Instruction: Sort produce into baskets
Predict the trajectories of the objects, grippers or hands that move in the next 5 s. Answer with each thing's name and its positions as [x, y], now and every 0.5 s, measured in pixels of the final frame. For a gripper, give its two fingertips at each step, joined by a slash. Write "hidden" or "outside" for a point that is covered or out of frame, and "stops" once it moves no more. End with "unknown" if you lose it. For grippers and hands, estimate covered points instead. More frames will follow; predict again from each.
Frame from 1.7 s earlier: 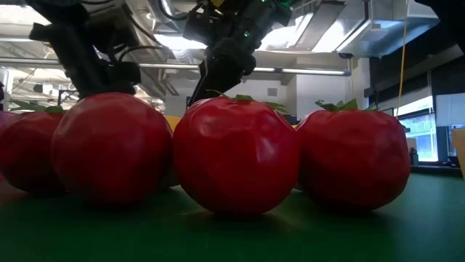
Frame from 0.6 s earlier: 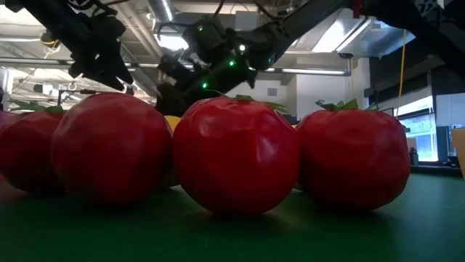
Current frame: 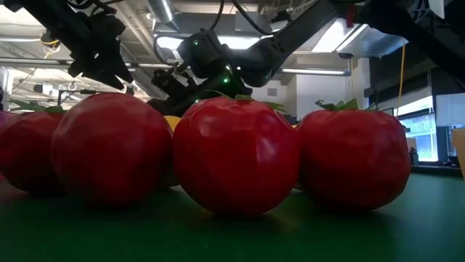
robot's left gripper: [124, 88]/[132, 82] [123, 88]/[132, 82] [123, 88]/[132, 82] [122, 89]/[130, 84] [122, 89]/[130, 84] [122, 89]/[131, 84] [122, 90]/[130, 84] [121, 90]/[129, 85] [132, 84]/[132, 72] [135, 103]/[132, 93] [142, 42]/[139, 25]
robot's right gripper: [133, 137]/[146, 135] [133, 153]/[146, 151] [135, 164]/[143, 162] [134, 155]/[137, 155] [134, 118]/[136, 118] [160, 125]/[164, 125] [154, 104]/[159, 108] [116, 87]/[121, 91] [202, 31]/[192, 43] outside [276, 8]/[266, 21]

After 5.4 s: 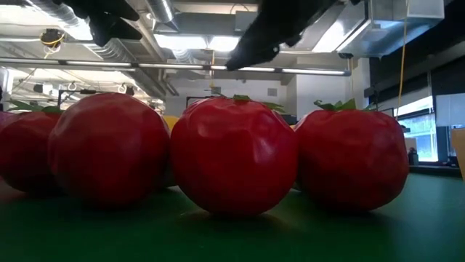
yellow lemon: hidden hidden hidden hidden hidden hidden [312, 68] [387, 63] [462, 57] hidden hidden
robot's right gripper: [232, 52]/[228, 65] [217, 107]/[216, 111] [216, 126]/[216, 130] [213, 145]/[214, 147] [217, 158]/[220, 156] [219, 162]/[221, 160] [254, 91]/[250, 98] [429, 49]/[402, 64] outside outside outside

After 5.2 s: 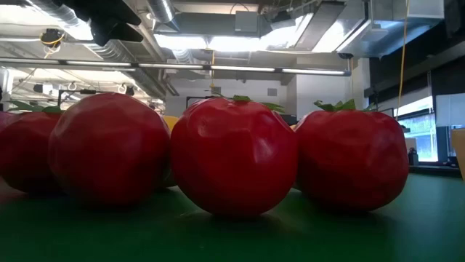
yellow lemon: [312, 157] [312, 157] [312, 157] [312, 157] [312, 157] [312, 157] [312, 157] [312, 157] [323, 146] [404, 107] hidden
robot's right gripper: outside outside outside [389, 20]/[370, 38] [297, 49]/[292, 65] [293, 102]/[282, 115] [310, 145]/[294, 153] [309, 156]/[293, 158] [320, 150]/[305, 151] [397, 100]/[370, 109] outside

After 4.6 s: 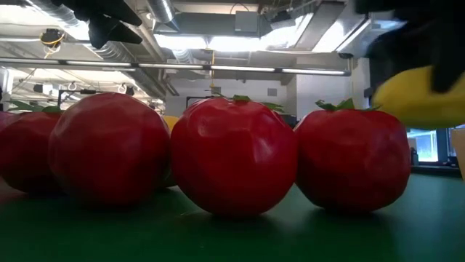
robot's right gripper: [432, 89]/[397, 101] outside outside outside outside outside outside outside [344, 90]/[336, 99] [212, 41]/[220, 71] [160, 68]/[174, 86]

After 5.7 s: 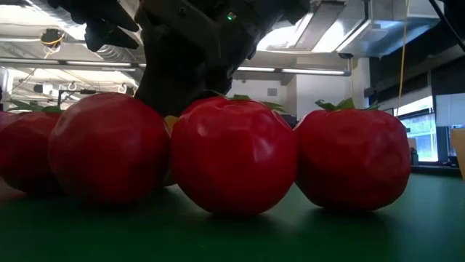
yellow lemon: [166, 151] [169, 152] [172, 153] [230, 128] [326, 86] [421, 45] hidden hidden hidden hidden hidden
robot's left gripper: [138, 47]/[138, 32] [138, 47]/[138, 32] [138, 47]/[138, 32] [138, 47]/[138, 32] [136, 50]/[136, 35] [133, 54]/[133, 40] [135, 53]/[136, 41] [135, 53]/[136, 40] [135, 53]/[137, 40] [136, 53]/[137, 40] [132, 46]/[134, 32]
robot's right gripper: [134, 137]/[159, 143] [157, 164]/[177, 164] [156, 145]/[171, 147] [188, 108]/[193, 109] [283, 86]/[268, 93] [418, 20]/[396, 38] outside outside outside outside [321, 16]/[327, 38]

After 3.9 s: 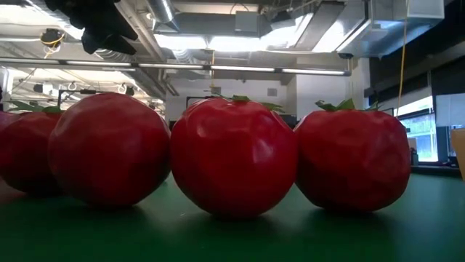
red tomato with green leaves: [39, 151] [39, 151] [39, 151] [39, 151] [39, 151] [39, 151] [39, 151] [32, 151] stops
robot's left gripper: [135, 53]/[137, 40] [135, 53]/[137, 40] [134, 48]/[136, 34] [124, 47]/[125, 33] [123, 47]/[124, 34] [121, 49]/[122, 36] stops
robot's right gripper: outside outside [353, 18]/[359, 39] [222, 21]/[233, 44] [149, 47]/[167, 61] [117, 104]/[140, 108] [105, 141]/[129, 141] [109, 162]/[127, 160] [116, 148]/[127, 148] [168, 73]/[173, 80] [381, 68]/[357, 75]

